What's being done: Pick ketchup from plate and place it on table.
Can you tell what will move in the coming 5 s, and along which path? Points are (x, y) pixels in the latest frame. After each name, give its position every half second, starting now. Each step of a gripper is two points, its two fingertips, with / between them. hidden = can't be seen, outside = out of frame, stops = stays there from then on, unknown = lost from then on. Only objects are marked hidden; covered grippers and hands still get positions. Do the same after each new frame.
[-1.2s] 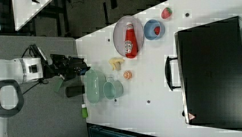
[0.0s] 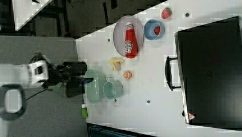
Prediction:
red ketchup bottle: (130, 42) (130, 42) (130, 42) (130, 42) (130, 42) (130, 41) (130, 40) (127, 40) (108, 44) (111, 58) (119, 71)
black robot gripper: (93, 79)/(84, 79) (108, 70)/(98, 65) (118, 61)/(107, 56) (125, 53)/(114, 52) (132, 46)/(121, 47) (134, 45)/(123, 47) (136, 45)/(125, 47) (135, 45)/(124, 48) (116, 52)/(103, 56) (119, 67)/(106, 67) (125, 80)/(111, 77)

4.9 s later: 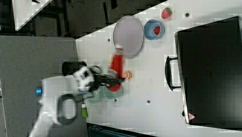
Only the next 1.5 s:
red ketchup bottle: (116, 70) (126, 73) (136, 75) (147, 78)
black robot gripper: (125, 79)/(111, 77) (126, 80)/(113, 76) (128, 80)/(116, 74) (130, 81)/(119, 73)

